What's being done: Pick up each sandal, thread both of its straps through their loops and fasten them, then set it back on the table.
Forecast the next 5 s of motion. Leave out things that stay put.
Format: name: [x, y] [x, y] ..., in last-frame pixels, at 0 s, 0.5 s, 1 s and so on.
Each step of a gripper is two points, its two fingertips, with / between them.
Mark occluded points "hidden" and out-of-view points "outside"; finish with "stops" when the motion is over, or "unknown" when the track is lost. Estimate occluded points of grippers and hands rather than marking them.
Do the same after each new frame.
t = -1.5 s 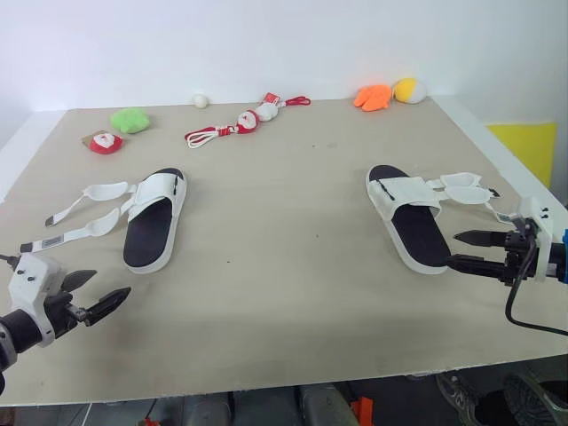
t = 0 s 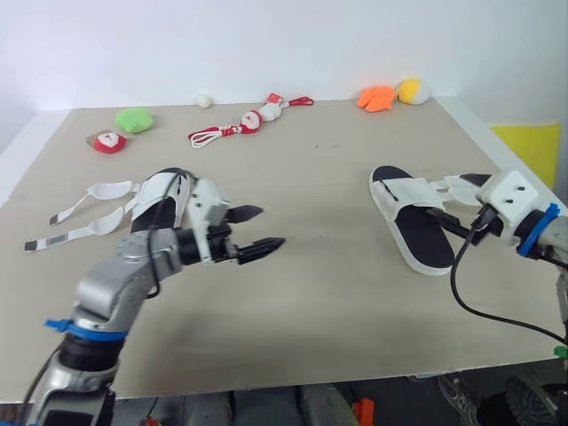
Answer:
white sandal with black insole: [417, 214] [418, 214] [419, 213] [379, 225] [323, 243] [312, 253] [307, 257] stops
left gripper: [264, 209]/[286, 240] [280, 209]/[304, 239] [296, 209]/[322, 239] [270, 202]/[295, 230] [221, 198]/[245, 226] [216, 221]/[236, 253] [232, 232]/[247, 262] [243, 244]/[252, 261] [256, 265]/[258, 269] stops
right gripper: [459, 176]/[426, 211] [437, 179]/[420, 205] [416, 182]/[413, 198] [364, 205]/[368, 212] [305, 237]/[309, 238] [296, 253]/[300, 255] [298, 248]/[307, 260] [315, 204]/[320, 233] [334, 151]/[321, 181] [321, 158]/[316, 184] [309, 165]/[310, 186]

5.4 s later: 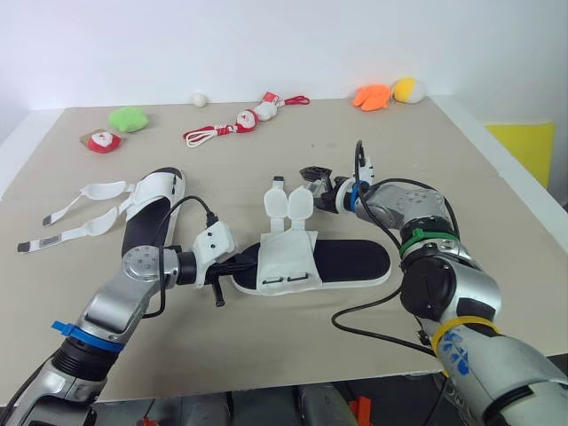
right gripper: [299, 171]/[306, 187] [286, 188]/[291, 201] [273, 205]/[276, 216] [260, 222]/[261, 230] [279, 266]/[292, 283] [308, 261]/[321, 300] [329, 319]/[336, 351] [303, 316]/[303, 330] [284, 284]/[281, 287] [284, 229]/[281, 230] [290, 225]/[286, 226]

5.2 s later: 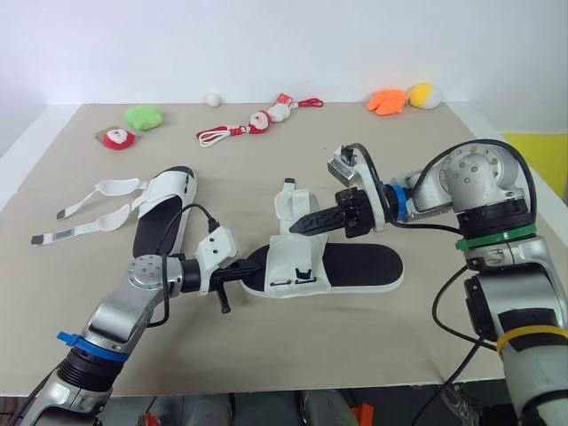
right gripper: [292, 229]/[288, 230] [294, 240]/[290, 241] [295, 258]/[291, 260] [306, 248]/[294, 268] [342, 288]/[348, 311] [329, 289]/[332, 308] [317, 290]/[316, 305] [313, 301]/[311, 307] [326, 334]/[325, 338] [339, 349]/[341, 366] [345, 322]/[358, 362]

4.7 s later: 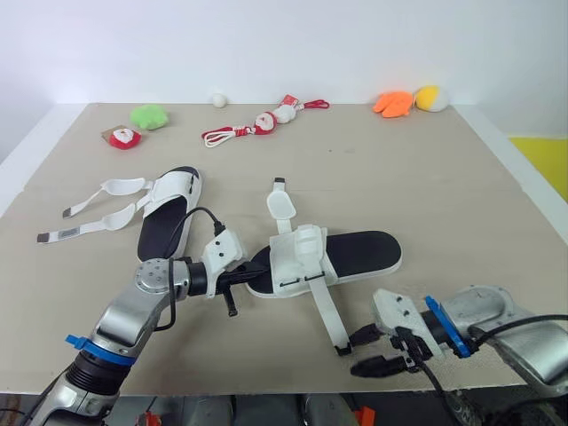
right gripper: [344, 343]/[350, 371] [345, 309]/[363, 356] [335, 301]/[349, 329] [319, 317]/[326, 326] [318, 333]/[321, 333] [310, 290]/[311, 289] [295, 228]/[292, 225] [294, 208]/[290, 206] [298, 212]/[296, 210] [301, 217]/[298, 216] [302, 223]/[299, 220]

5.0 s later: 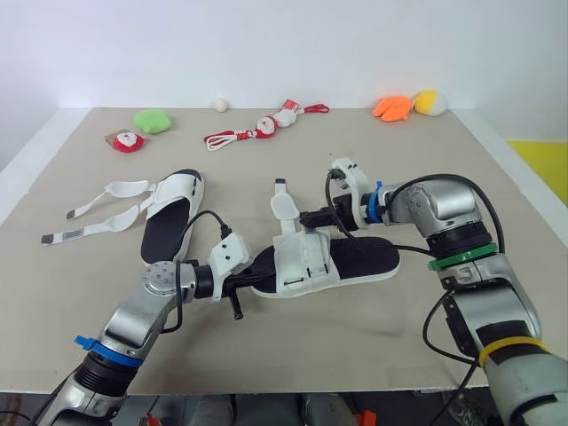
right gripper: [302, 223]/[299, 220] [285, 192]/[281, 193] [275, 189]/[270, 187] [266, 194]/[261, 187] [268, 197]/[263, 192] [257, 191]/[253, 188] [255, 198]/[251, 201] [269, 225]/[262, 221] [286, 259]/[275, 236] [302, 293]/[288, 252] [306, 301]/[297, 302]

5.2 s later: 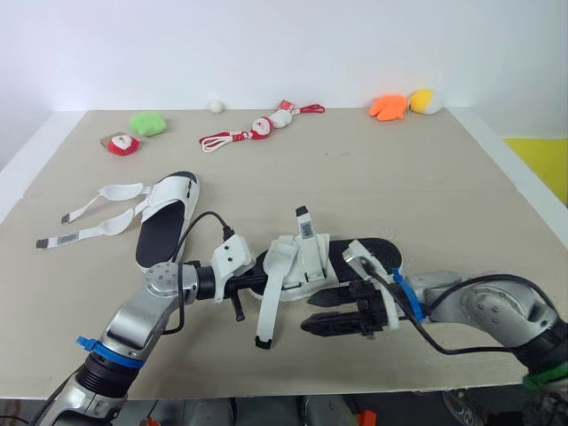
right gripper: [306, 301]/[300, 326] [262, 317]/[257, 319] [268, 302]/[264, 304] [274, 242]/[270, 243] [281, 234]/[277, 235] [289, 243]/[286, 245] [290, 243]/[287, 245] [288, 247]/[285, 248] [281, 242]/[278, 244] stops

